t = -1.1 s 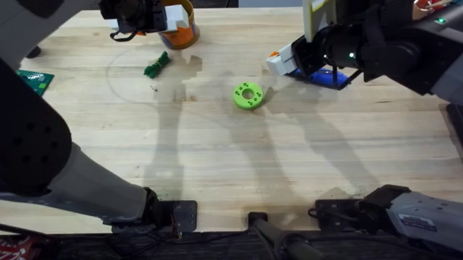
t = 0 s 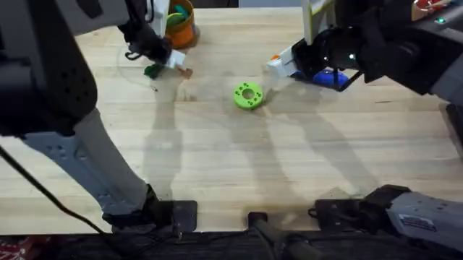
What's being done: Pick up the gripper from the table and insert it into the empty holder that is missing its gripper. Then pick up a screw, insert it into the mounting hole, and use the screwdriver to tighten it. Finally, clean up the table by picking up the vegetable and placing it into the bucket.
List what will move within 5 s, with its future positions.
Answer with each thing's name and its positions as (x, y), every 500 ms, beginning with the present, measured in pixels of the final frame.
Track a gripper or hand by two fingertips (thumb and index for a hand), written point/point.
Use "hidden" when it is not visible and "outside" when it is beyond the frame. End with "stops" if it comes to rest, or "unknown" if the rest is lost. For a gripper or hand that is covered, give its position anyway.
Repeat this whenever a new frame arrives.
dark green toy vegetable: (157, 65) (147, 61) (140, 58) hidden hidden (172, 10) stops
left gripper: (185, 70)/(148, 59) (162, 62)/(141, 57) (146, 51)/(138, 50) (157, 25)/(149, 25) (170, 6)/(158, 5) (181, 10)/(154, 8) (179, 19)/(137, 18) (176, 41)/(127, 42) (173, 57)/(122, 59) (172, 61)/(122, 63) (172, 62)/(122, 65)
right gripper: (271, 58)/(306, 43) (272, 61)/(306, 45) (273, 63)/(307, 47) (273, 64)/(307, 47) (273, 64)/(307, 48) (275, 69)/(308, 51) (277, 75)/(310, 56) (277, 75)/(310, 56) (277, 75)/(310, 56) (277, 75)/(310, 56) (289, 76)/(327, 57)

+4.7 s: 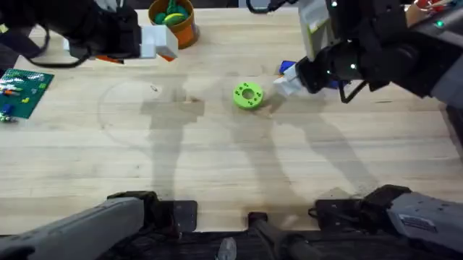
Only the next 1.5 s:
left gripper: (173, 61)/(124, 64) (172, 64)/(122, 66) (171, 66)/(120, 69) (168, 71)/(120, 72)
right gripper: (279, 76)/(311, 57) (297, 76)/(338, 56) (313, 78)/(355, 61) (326, 80)/(369, 69)
human hand on the left: outside (154, 105)/(160, 87) (109, 148)/(101, 137) outside

